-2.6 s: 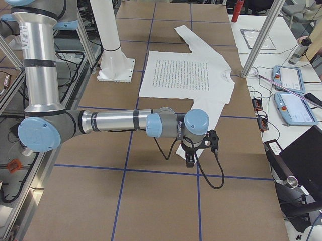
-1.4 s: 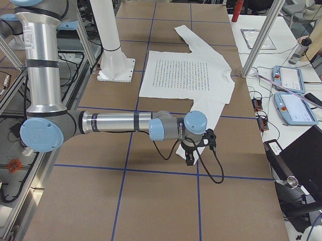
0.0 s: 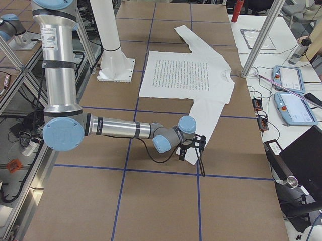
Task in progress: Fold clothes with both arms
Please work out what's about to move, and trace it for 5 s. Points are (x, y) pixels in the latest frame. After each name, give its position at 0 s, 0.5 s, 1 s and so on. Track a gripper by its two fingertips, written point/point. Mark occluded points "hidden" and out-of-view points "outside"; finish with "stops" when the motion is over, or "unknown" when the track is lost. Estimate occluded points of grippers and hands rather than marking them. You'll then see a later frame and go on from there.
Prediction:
white long-sleeve printed shirt: (193, 82) (193, 82) (193, 82) (193, 82) (193, 82) (193, 81) (192, 78) (191, 74) (190, 72) stops
robot's right gripper: (185, 145)/(182, 157) (183, 146)/(180, 157) (182, 148)/(179, 158) (180, 153)/(179, 157) (181, 151)/(181, 151) (191, 131)/(191, 131) (200, 96)/(200, 96) (201, 63)/(201, 63) (194, 53)/(194, 53) (190, 51)/(190, 51) (187, 48)/(187, 48)

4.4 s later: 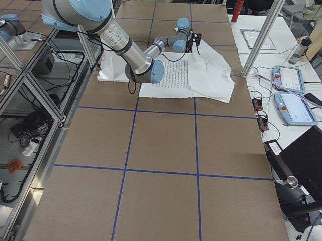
robot's left gripper: outside outside outside outside outside outside/(183, 2) (182, 12)/(182, 15) (179, 20)/(179, 23) (176, 25)/(177, 28) stops
robot's right gripper: (191, 52)/(191, 52) (188, 49)/(188, 49) (187, 47)/(187, 47) (187, 46)/(187, 47) (187, 40)/(185, 48) (191, 53)/(189, 63) (200, 74)/(195, 84) (200, 97)/(197, 110) (198, 107)/(195, 120) stops

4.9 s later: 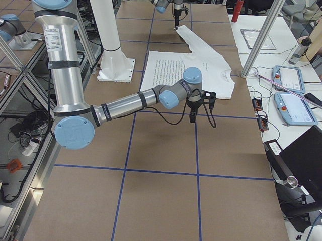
robot's left gripper: (176, 27)/(176, 30) (176, 27)/(176, 30) (176, 29)/(176, 29) (176, 28)/(176, 28) (175, 27)/(175, 29) (174, 27)/(175, 29) (174, 28)/(175, 30) (174, 28)/(175, 30) (174, 28)/(175, 29) (177, 29)/(177, 29) (190, 33)/(190, 33)

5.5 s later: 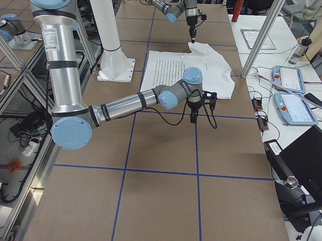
robot's left gripper: (193, 44)/(193, 44) (190, 62)/(190, 62) (186, 74)/(186, 74) (182, 81)/(183, 81) (182, 81)/(183, 82) (180, 72)/(180, 75) (182, 52)/(180, 56) (184, 37)/(182, 40) (182, 34)/(181, 36) stops
robot's right gripper: (198, 109)/(195, 122) (198, 110)/(195, 123) (198, 112)/(195, 125) (197, 112)/(195, 126) (197, 112)/(195, 126) (197, 110)/(194, 124) (188, 98)/(184, 111) (171, 83)/(165, 94) (155, 82)/(148, 90) (147, 88)/(139, 96) (144, 90)/(137, 97)

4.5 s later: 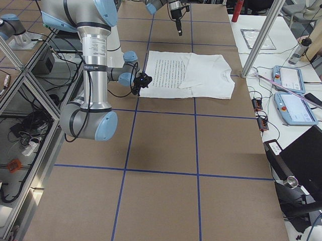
robot's left gripper: (181, 34)/(181, 36) (181, 34)/(181, 36) (181, 34)/(181, 36) (181, 34)/(181, 36) (181, 34)/(181, 36) (180, 34)/(180, 36) (171, 39)/(173, 42) (151, 48)/(153, 52) (146, 50)/(149, 54) (148, 50)/(151, 54) (149, 51)/(151, 54)
robot's right gripper: (147, 88)/(139, 96) (144, 90)/(137, 97) (142, 90)/(136, 96) (142, 92)/(136, 97) (141, 93)/(137, 96) (139, 94)/(139, 94) (140, 92)/(140, 92) stops

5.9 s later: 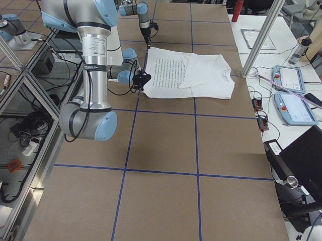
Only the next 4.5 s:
white long-sleeve printed shirt: (188, 75) (188, 74) (189, 73) (190, 72) (195, 72) (200, 72) (203, 72) stops
robot's left gripper: (149, 49)/(149, 49) (145, 42)/(145, 42) (148, 38)/(148, 38) (161, 39)/(161, 39) (179, 42)/(179, 42) (195, 40)/(195, 40) (203, 45)/(203, 45) (208, 44)/(208, 44) (210, 45)/(210, 45) (211, 45)/(211, 45)
robot's right gripper: (142, 90)/(142, 90) (139, 87)/(139, 87) (144, 84)/(144, 84) (164, 81)/(164, 81) (191, 81)/(191, 81) (212, 81)/(212, 81) (220, 87)/(220, 87) (223, 90)/(223, 90) stops

